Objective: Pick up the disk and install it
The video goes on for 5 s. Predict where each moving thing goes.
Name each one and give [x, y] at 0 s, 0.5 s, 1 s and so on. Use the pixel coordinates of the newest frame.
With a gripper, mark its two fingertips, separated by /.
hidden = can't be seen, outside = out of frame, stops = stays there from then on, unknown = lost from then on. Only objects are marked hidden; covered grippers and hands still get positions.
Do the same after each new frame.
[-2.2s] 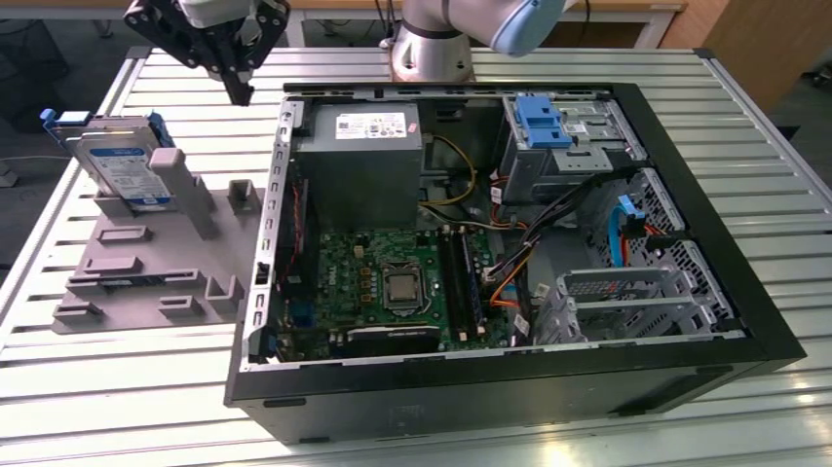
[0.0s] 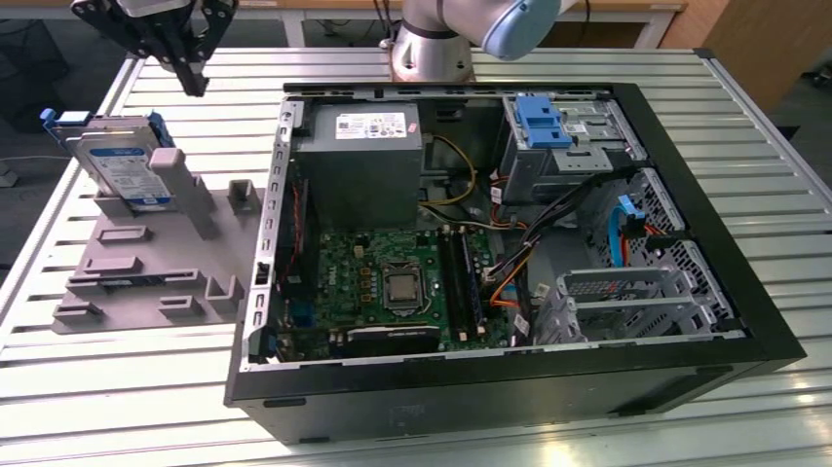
gripper: [203, 94]/[203, 94] [195, 93]/[195, 93] [195, 93]/[194, 93] [193, 93]/[193, 93] [187, 93]/[186, 93] [179, 94]/[178, 93] [172, 93]/[171, 93] [165, 93]/[165, 93] [159, 94]/[158, 94] stops

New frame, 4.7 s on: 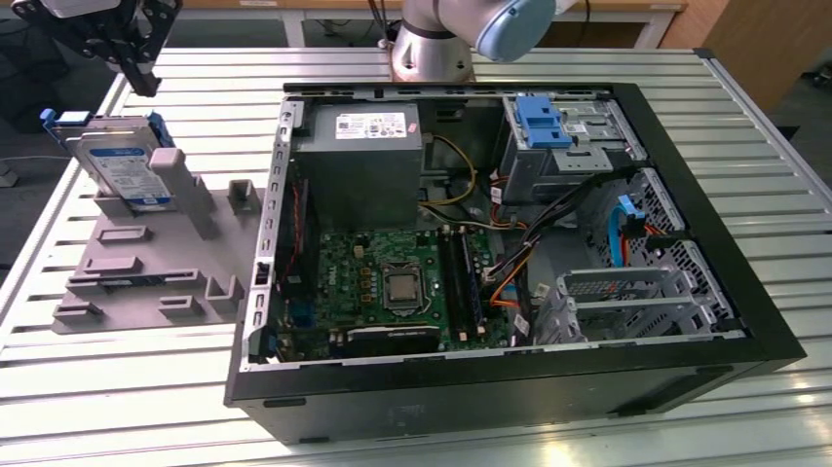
gripper: [154, 94]/[154, 94] [154, 94]/[153, 94] [145, 93]/[144, 93] [134, 93]/[133, 93] [125, 93]/[124, 93] [110, 93]/[109, 93] [100, 93]/[99, 93] [93, 93]/[92, 93] [82, 93]/[82, 92] [73, 92]/[73, 92] [65, 92]/[64, 92]

